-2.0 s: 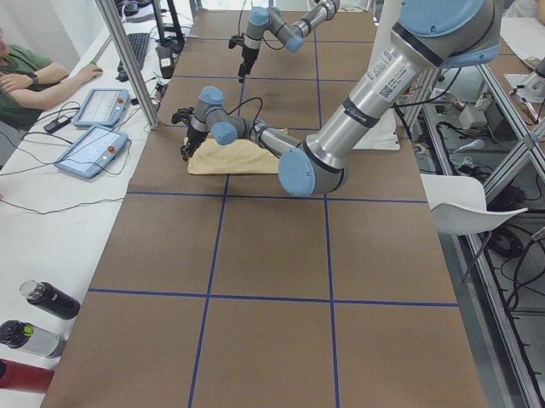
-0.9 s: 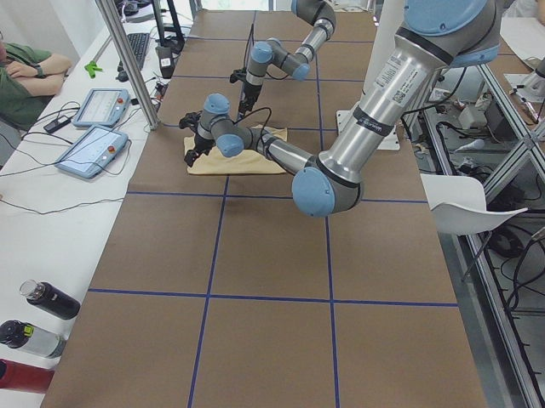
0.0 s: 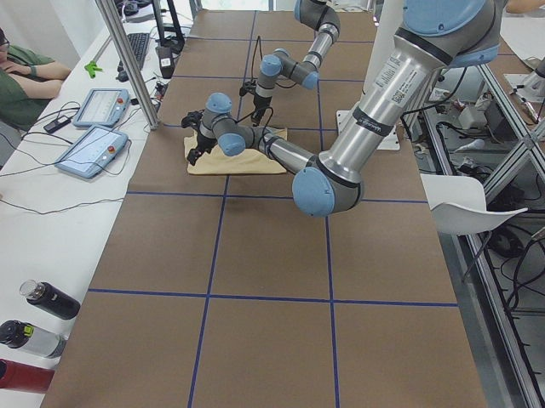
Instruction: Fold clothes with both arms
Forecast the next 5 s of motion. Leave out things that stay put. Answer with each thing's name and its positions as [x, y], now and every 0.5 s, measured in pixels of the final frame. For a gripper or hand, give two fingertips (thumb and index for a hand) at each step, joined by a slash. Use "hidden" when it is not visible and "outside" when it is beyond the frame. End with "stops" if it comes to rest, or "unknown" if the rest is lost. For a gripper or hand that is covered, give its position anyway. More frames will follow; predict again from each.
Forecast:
pale yellow shirt: [236, 152] [236, 152] [236, 152] [236, 152] [236, 152] [240, 148] [251, 138] [260, 129] stops
human hand on the left: [3, 65]/[3, 71] [8, 65]/[10, 74] [9, 67]/[11, 76] [4, 69]/[6, 76] [4, 72]/[7, 80] [8, 75]/[10, 84] [12, 77]/[15, 87] [17, 79]/[20, 90] [22, 80]/[26, 91] [28, 81]/[32, 92] [34, 81]/[39, 91]
robot's right gripper: [255, 127]/[257, 125] [256, 126]/[257, 124] [257, 127]/[259, 124] [258, 127]/[260, 124] [261, 129]/[263, 126] [262, 127]/[262, 127] [270, 110]/[270, 110] [284, 106]/[285, 106] [280, 107]/[283, 103] [262, 114]/[268, 103] [260, 119]/[266, 106]

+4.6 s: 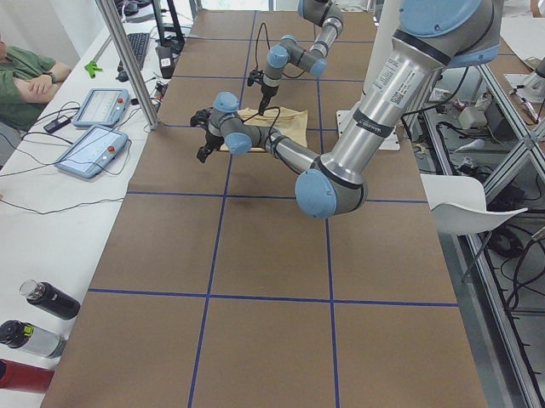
human hand on the left: [30, 82]/[33, 92] [35, 81]/[41, 90] [41, 80]/[49, 89] [46, 80]/[56, 88] [43, 79]/[54, 87] [40, 78]/[51, 86] stops
robot's left gripper: [203, 162]/[217, 150] [203, 162]/[217, 150] [203, 162]/[217, 151] [203, 162]/[217, 150] [203, 162]/[217, 150] [208, 157]/[221, 144] [248, 142]/[255, 125] [291, 144]/[294, 127] [303, 150]/[305, 135] [303, 148]/[304, 141] [303, 149]/[304, 142]
robot's right gripper: [261, 115]/[267, 103] [260, 121]/[266, 108] [265, 121]/[269, 107] [268, 115]/[269, 100] [272, 95]/[271, 80] [266, 91]/[267, 78] [264, 90]/[268, 84] stops

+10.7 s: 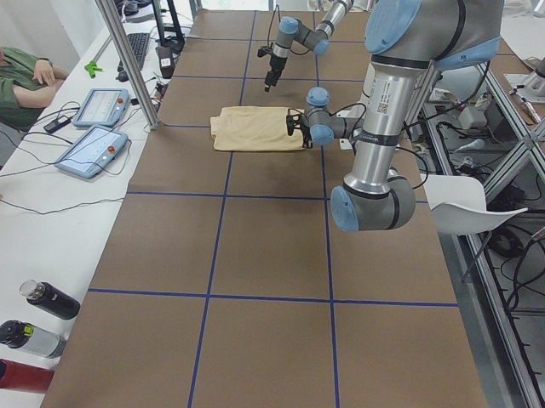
pale yellow shirt: [260, 129] [260, 129] [260, 129] [260, 129] [260, 129] [260, 129] [260, 129] [260, 129] [265, 127] [273, 124] [278, 124]
robot's left gripper: [304, 147]/[304, 147] [304, 147]/[304, 147] [304, 147]/[304, 147] [304, 146]/[304, 146] [304, 146]/[304, 146] [304, 145]/[304, 145] [304, 145]/[304, 145] [304, 145]/[304, 145] [307, 138]/[307, 138] [318, 122]/[318, 122] [316, 117]/[316, 116]
robot's right gripper: [266, 92]/[273, 86] [278, 105]/[288, 99] [288, 113]/[298, 107] [295, 118]/[303, 112] [297, 120]/[305, 115] [295, 120]/[304, 115] [292, 119]/[300, 115] [294, 117]/[295, 117] [291, 111]/[292, 111] [308, 101]/[309, 101] [305, 95]/[306, 95]

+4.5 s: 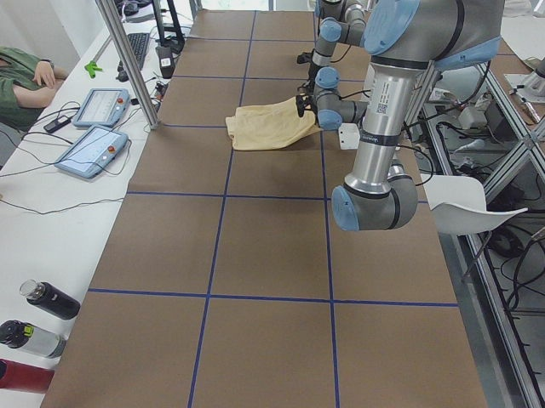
pale yellow shirt: [272, 124] [278, 124] [271, 124] [263, 124] [257, 124] stops
robot's left gripper: [317, 123]/[317, 123] [317, 116]/[317, 116] [278, 119]/[278, 118] [249, 127]/[249, 127] [240, 133]/[241, 133] [239, 138]/[241, 124] [237, 138]/[242, 123] [229, 144]/[238, 130] [217, 160]/[230, 145] [198, 206]/[215, 189] [195, 276]/[215, 253]
robot's right gripper: [308, 101]/[308, 101] [306, 95]/[307, 95] [273, 100]/[273, 100] [251, 105]/[252, 105] [245, 103]/[246, 103] [238, 99]/[246, 94] [235, 89]/[244, 82] [236, 61]/[241, 51] [246, 24]/[245, 16] [264, 13]/[261, 6] [263, 12]/[262, 5]

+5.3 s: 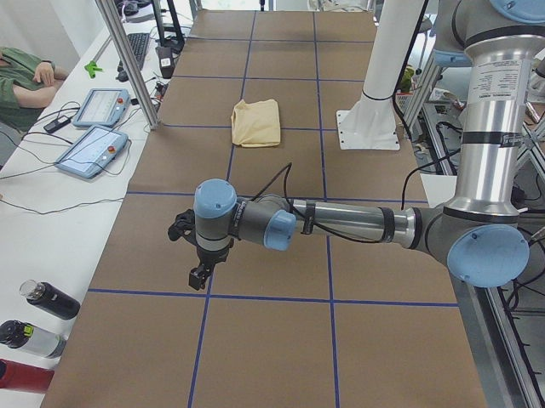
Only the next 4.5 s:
robot's left gripper: [202, 286]/[222, 262] [222, 307]/[238, 280] [222, 306]/[239, 279] [225, 308]/[241, 281] stops

